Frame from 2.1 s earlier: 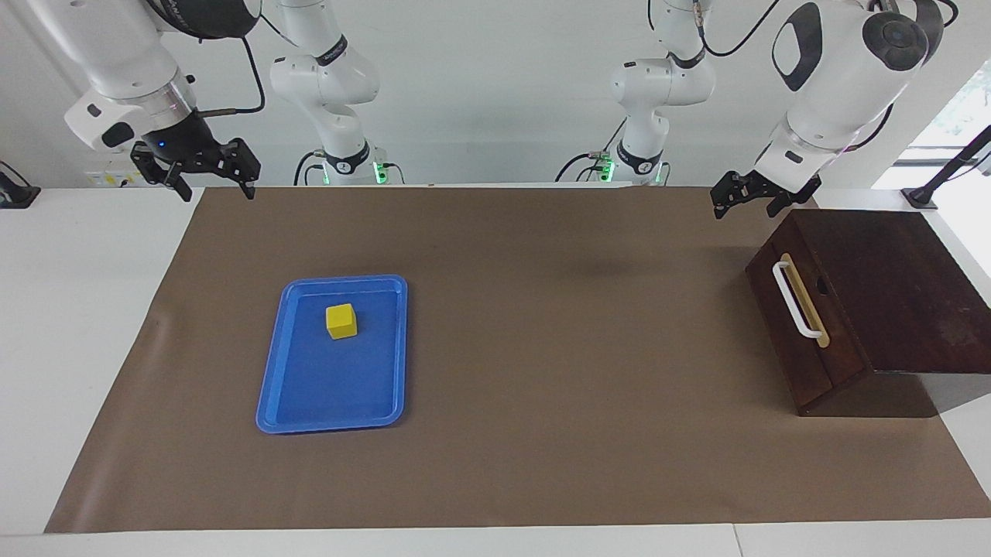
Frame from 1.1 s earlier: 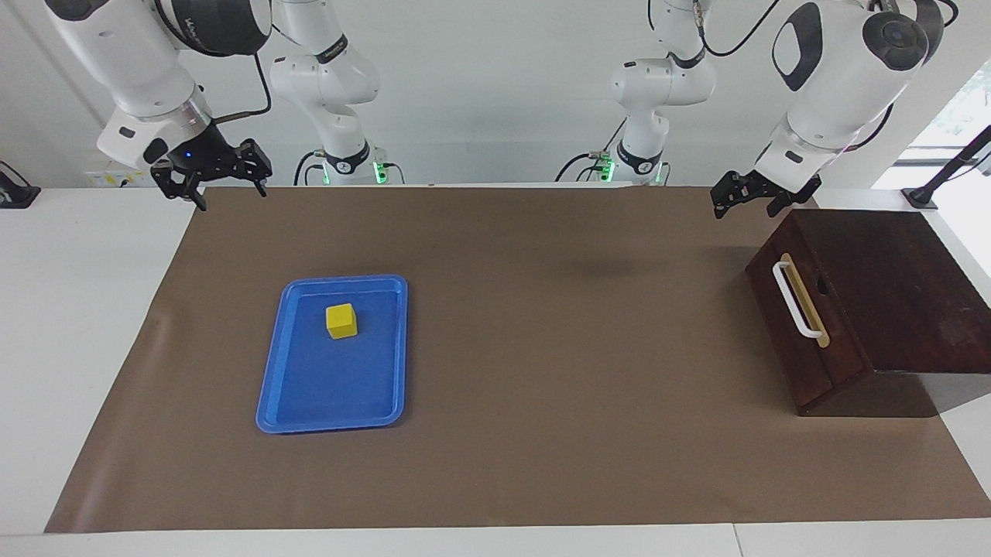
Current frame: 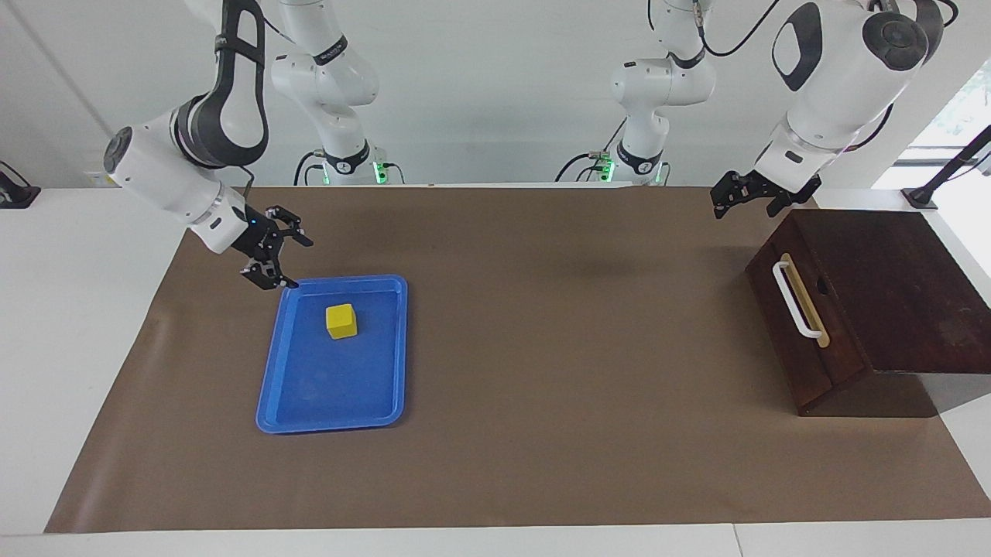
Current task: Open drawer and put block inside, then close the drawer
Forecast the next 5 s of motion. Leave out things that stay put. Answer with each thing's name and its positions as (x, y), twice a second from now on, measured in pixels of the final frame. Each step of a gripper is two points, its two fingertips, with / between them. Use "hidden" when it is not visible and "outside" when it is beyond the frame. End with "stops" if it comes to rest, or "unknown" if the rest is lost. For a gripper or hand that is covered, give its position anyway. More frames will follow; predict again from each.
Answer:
yellow block: (341, 320) (341, 320) (341, 320) (341, 320) (341, 320) (341, 320) (341, 320) (345, 325) (351, 320) (383, 288) (443, 254)
wooden drawer with white handle: (856, 305) (856, 305) (856, 305) (856, 305) (856, 305) (856, 305) (856, 305) (856, 305) (819, 305) (794, 305) (787, 305)
robot's left gripper: (721, 214)/(770, 212) (721, 214)/(770, 212) (698, 215)/(749, 216) (714, 237)/(770, 234) (738, 303)/(788, 291) (763, 319)/(813, 304) (755, 325)/(803, 311) (751, 329)/(800, 316) (705, 333)/(752, 321) (679, 333)/(725, 321) (677, 333)/(723, 320)
robot's right gripper: (295, 285)/(309, 247) (317, 305)/(323, 269) (328, 330)/(328, 294) (333, 335)/(331, 300) (341, 338)/(337, 304) (339, 341)/(336, 308) (337, 342)/(334, 309) (342, 336)/(340, 317) (345, 336)/(343, 316) (381, 296)/(378, 274) (449, 262)/(445, 237)

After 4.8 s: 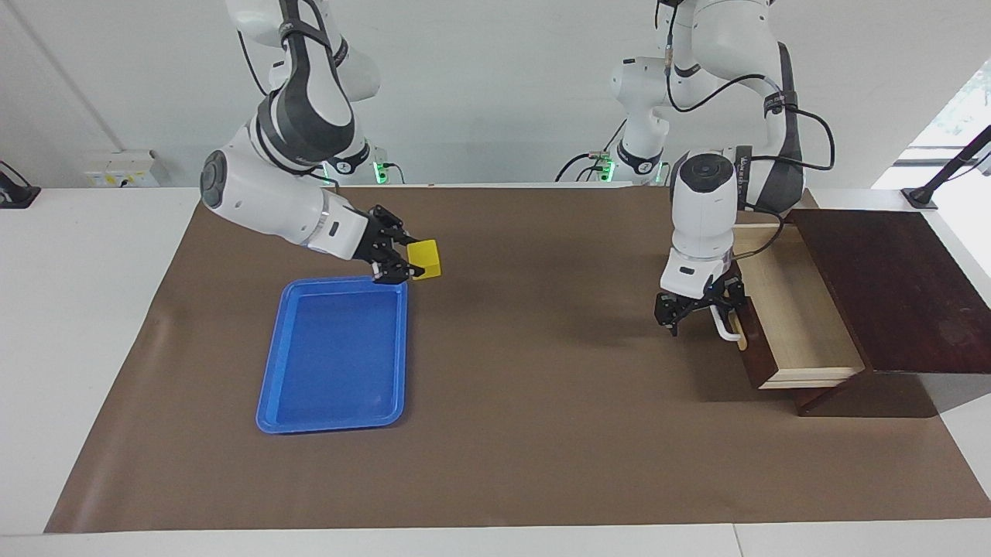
yellow block: (423, 258) (490, 245) (520, 244) (530, 242) (533, 240) (533, 240) (533, 240) (558, 242) (668, 246) (750, 259) (770, 274)
robot's left gripper: (677, 333)/(722, 321) (669, 318)/(712, 302) (639, 300)/(655, 266) (580, 272)/(579, 234) (562, 255)/(553, 220) (548, 256)/(538, 223) (545, 254)/(538, 234) (551, 254)/(543, 234) (656, 251)/(646, 228) (788, 272)/(774, 249) (791, 290)/(779, 269)
robot's right gripper: (423, 272)/(419, 247) (490, 257)/(486, 233) (519, 256)/(514, 233) (530, 252)/(524, 230) (531, 251)/(525, 229) (531, 251)/(525, 229) (532, 251)/(526, 230) (528, 258)/(521, 223) (483, 271)/(481, 229) (381, 279)/(396, 233) (309, 264)/(345, 223)

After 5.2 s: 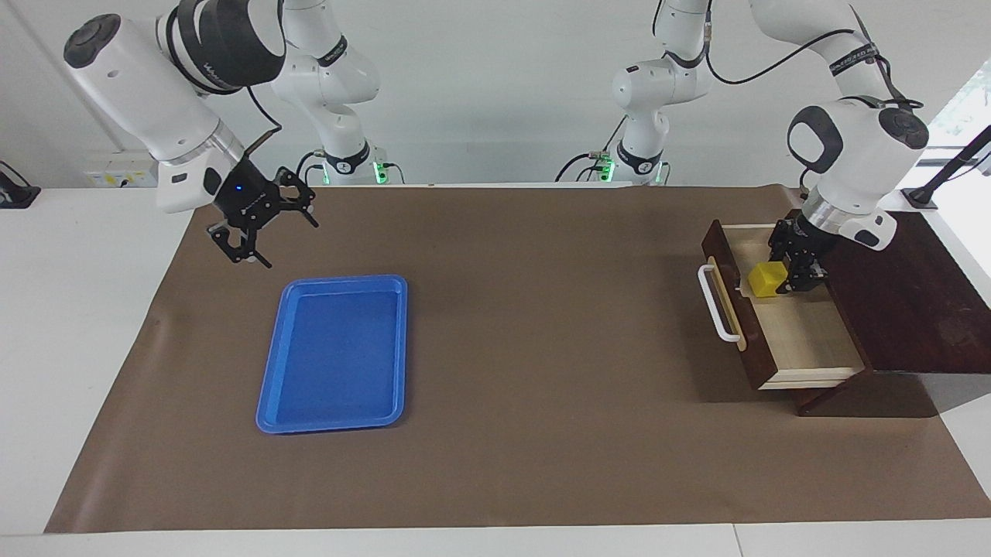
wooden drawer with white handle: (787, 305) (787, 305) (787, 305) (787, 305) (810, 305) (847, 305) (856, 305) stops
robot's left gripper: (783, 291)/(772, 270) (779, 295)/(764, 265) (749, 294)/(728, 258) (727, 307)/(711, 270) (755, 310)/(736, 273) (825, 306)/(801, 270) (810, 287)/(798, 248) (731, 237)/(768, 218) (715, 223)/(762, 215) stops
robot's right gripper: (270, 263)/(312, 227) (216, 237)/(271, 216) (198, 207)/(253, 205) (194, 213)/(249, 215) stops

